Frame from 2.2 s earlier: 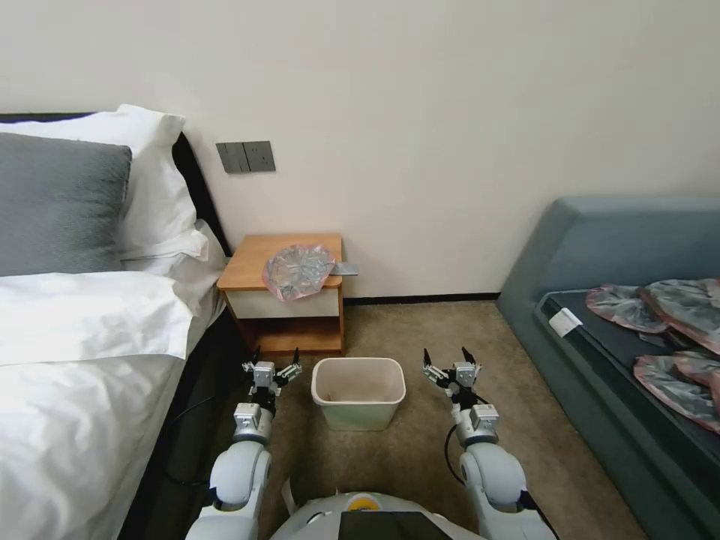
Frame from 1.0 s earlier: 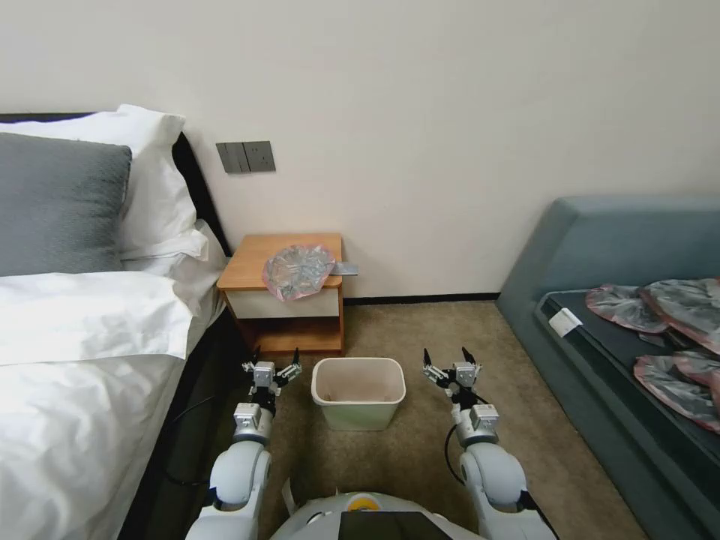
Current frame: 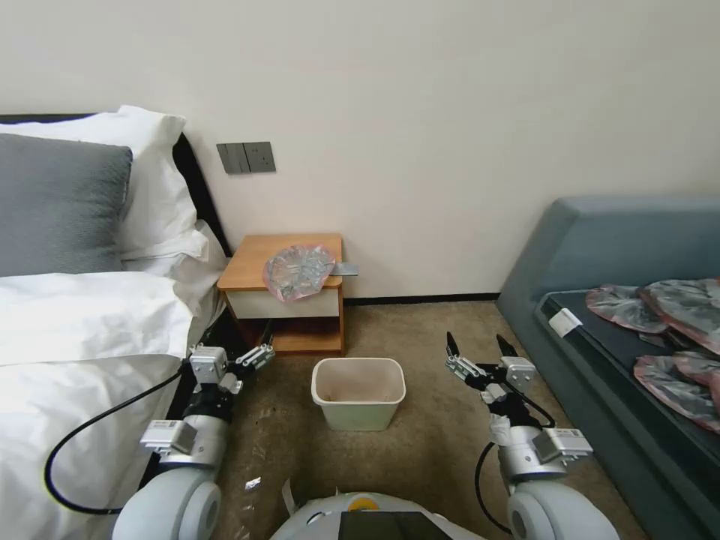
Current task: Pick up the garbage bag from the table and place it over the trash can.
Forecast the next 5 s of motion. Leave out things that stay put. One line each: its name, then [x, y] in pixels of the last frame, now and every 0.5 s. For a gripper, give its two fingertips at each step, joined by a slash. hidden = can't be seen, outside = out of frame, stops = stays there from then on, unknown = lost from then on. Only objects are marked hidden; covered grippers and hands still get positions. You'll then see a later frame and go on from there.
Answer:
gray garbage bag with red rim: [304, 271] [304, 271] [304, 271] [304, 271] [304, 271] [304, 271] [304, 271] [304, 271] [302, 283] [298, 302] [295, 322]
robot's right gripper: [497, 336]/[449, 334] [488, 335]/[445, 329] [472, 318]/[439, 307] [445, 312]/[420, 300] [398, 292]/[387, 271] [374, 295]/[368, 272] [362, 278]/[359, 255] [350, 274]/[345, 259] [346, 265]/[345, 262] [349, 268]/[349, 268] [343, 298]/[343, 297]

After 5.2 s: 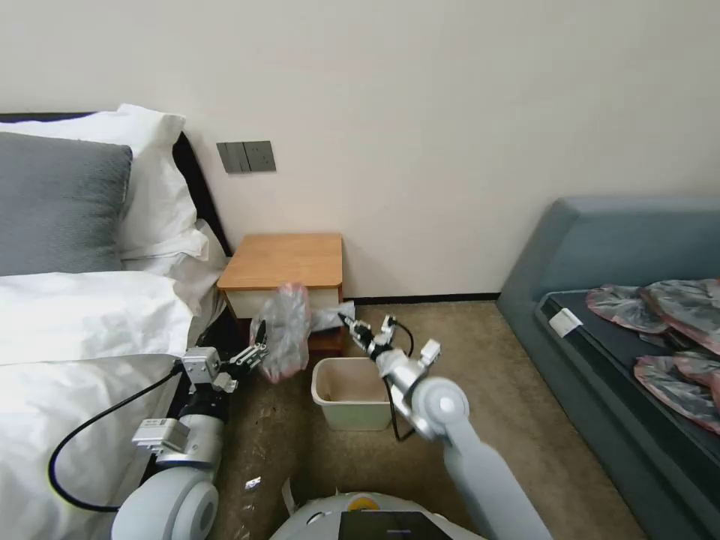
gray garbage bag with red rim: [294, 330] [319, 367] [323, 378] [322, 381] [326, 380] [330, 378] [327, 377] [327, 377] [331, 374] stops
robot's left gripper: [215, 324]/[264, 321] [216, 321]/[265, 318] [216, 320]/[266, 318] [215, 320]/[265, 317] [261, 340]/[303, 341] [301, 366]/[332, 370] [298, 377]/[322, 378] [294, 376]/[316, 376] [301, 371]/[321, 370] [307, 372]/[325, 372] [309, 370]/[327, 370]
robot's right gripper: [339, 316]/[339, 316] [356, 353]/[356, 353] [369, 364]/[366, 360] [393, 375]/[381, 360] [403, 370]/[388, 350] [405, 369]/[391, 349] [402, 374]/[388, 356] [393, 381]/[376, 364] [395, 375]/[379, 358] [398, 373]/[383, 356] [402, 373]/[386, 356]

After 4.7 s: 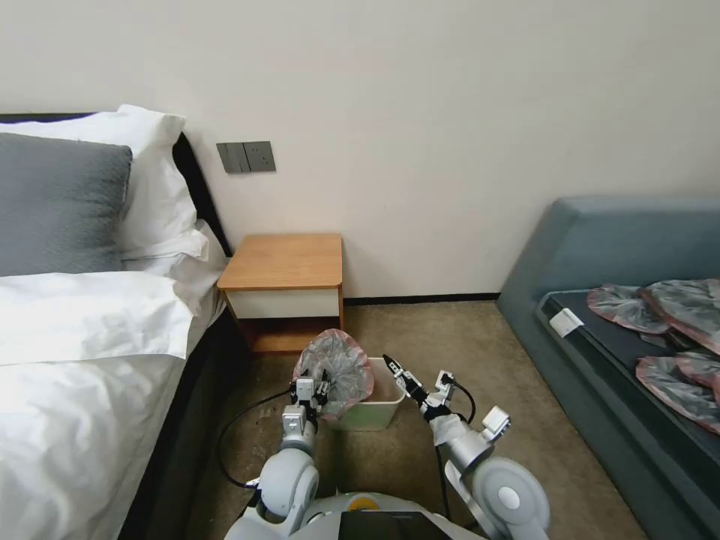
gray garbage bag with red rim: [334, 374] [335, 374] [336, 375] [339, 376] [340, 374] [337, 367] [334, 360] stops
pale green trash can: [358, 391] [358, 391] [360, 392] [363, 392] [365, 384] [364, 374] [361, 367] [359, 363] [361, 362] stops
robot's left gripper: [308, 371]/[326, 370] [310, 371]/[327, 371] [312, 375]/[327, 375] [319, 376]/[322, 376] [318, 368]/[321, 368] [317, 356]/[320, 356] [310, 347]/[314, 347] [310, 340]/[313, 340] stops
robot's right gripper: [401, 373]/[385, 356] [402, 373]/[386, 356] [403, 374]/[387, 356] [403, 373]/[388, 355] [392, 375]/[369, 365] [392, 361]/[362, 357] [386, 356]/[356, 351] [381, 350]/[353, 343] [377, 346]/[349, 340] [370, 341]/[345, 335] [361, 337]/[349, 335]

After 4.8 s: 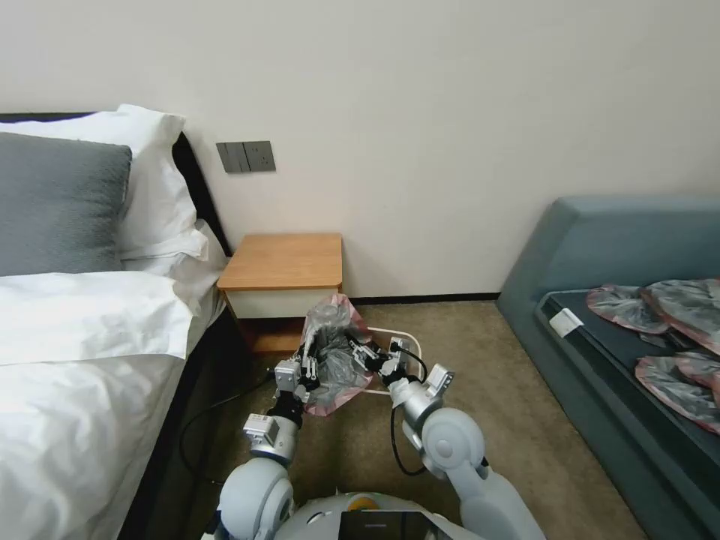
gray garbage bag with red rim: [338, 355] [338, 357] [338, 356] [337, 354] [336, 352] [335, 350] [333, 349] [332, 347] [332, 345] [332, 341] [333, 335]
pale green trash can: [366, 359] [365, 360] [360, 360] [355, 357] [350, 353] [345, 349] [342, 346] [340, 343] [339, 341] [340, 337] [341, 333]
robot's left gripper: [312, 338]/[315, 338] [312, 343]/[316, 343] [307, 345]/[311, 345] [303, 346]/[306, 346] [298, 342]/[301, 342] [293, 338]/[296, 338] [290, 336]/[293, 335] [288, 333]/[291, 332] [287, 329]/[290, 329] [289, 325]/[292, 325] [289, 318]/[292, 317]
robot's right gripper: [364, 338]/[347, 335] [357, 337]/[355, 337] [362, 330]/[362, 330] [381, 317]/[381, 317] [390, 316]/[389, 316] [395, 325]/[377, 325] [416, 315]/[384, 318] [398, 335]/[373, 326] [386, 352]/[364, 334] [368, 340]/[350, 326] [359, 338]/[354, 334]

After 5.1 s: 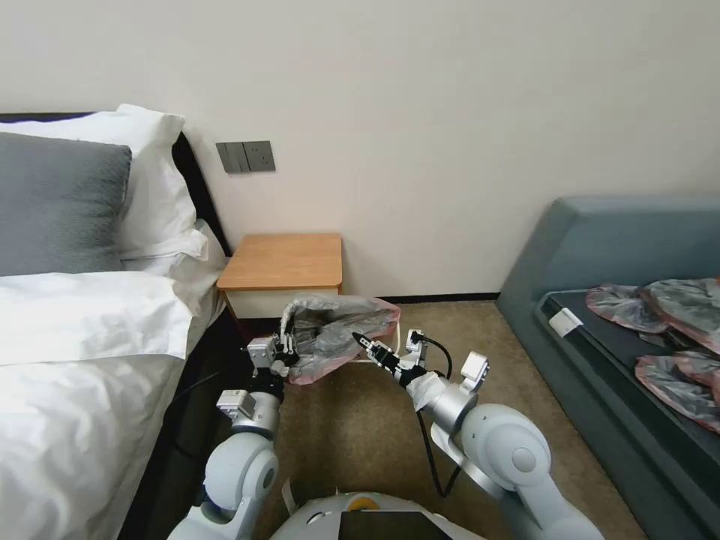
gray garbage bag with red rim: [333, 334] [333, 331] [333, 337] [331, 334] [331, 329] [327, 326] [320, 324] [318, 324] [320, 321] stops
pale green trash can: [341, 332] [340, 328] [335, 330] [332, 330] [329, 327] [325, 326] [319, 324] stops
robot's left gripper: [289, 316]/[292, 316] [286, 312]/[290, 312] [285, 318]/[288, 317] [280, 318]/[283, 317] [275, 316]/[277, 315] [275, 316]/[278, 315] [268, 318]/[270, 317] [263, 319]/[266, 318] [266, 319]/[269, 318] stops
robot's right gripper: [359, 338]/[354, 335] [357, 338]/[357, 338] [356, 355]/[356, 355] [367, 358]/[367, 358] [379, 349]/[379, 349] [387, 345]/[384, 344] [393, 350]/[374, 347] [407, 304]/[374, 310] [389, 283]/[357, 291] [385, 288]/[359, 286] [373, 286]/[362, 284]

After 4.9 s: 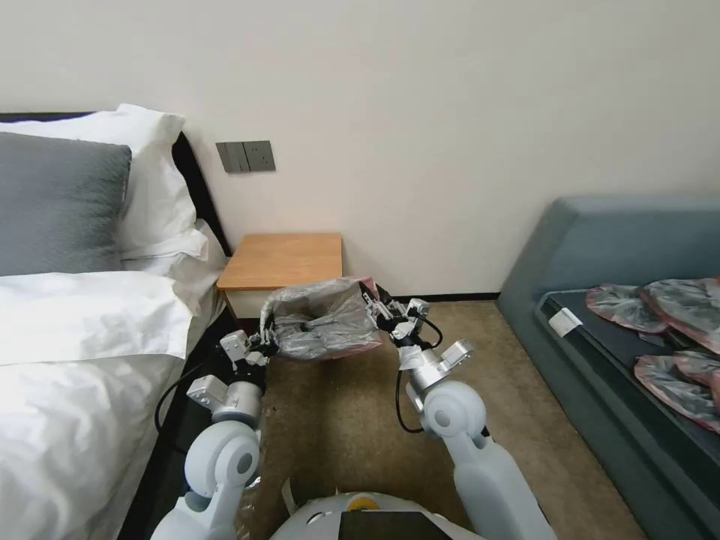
gray garbage bag with red rim: [323, 320] [323, 320] [324, 320] [325, 320] [325, 321] [326, 322] [324, 321] [323, 320] [315, 321] [319, 328] [332, 338]
pale green trash can: [322, 321] [322, 321] [323, 321] [324, 321] [325, 321] [325, 321] [324, 320] [323, 319] [315, 321] [319, 328] [332, 338]
robot's left gripper: [269, 316]/[271, 315] [269, 315]/[272, 314] [268, 317]/[271, 316] [274, 314]/[277, 313] [274, 315]/[276, 313] [276, 314]/[279, 313] [274, 309]/[276, 308] [273, 307]/[275, 306] [267, 311]/[269, 310] [264, 311]/[267, 311] [290, 313]/[293, 313]
robot's right gripper: [375, 286]/[362, 284] [367, 285]/[367, 285] [376, 279]/[376, 279] [377, 278]/[377, 278] [378, 292]/[378, 292] [379, 296]/[378, 296] [378, 299]/[378, 299] [379, 302]/[378, 302] [393, 313]/[381, 313] [409, 287]/[380, 289] [355, 299]/[333, 319]

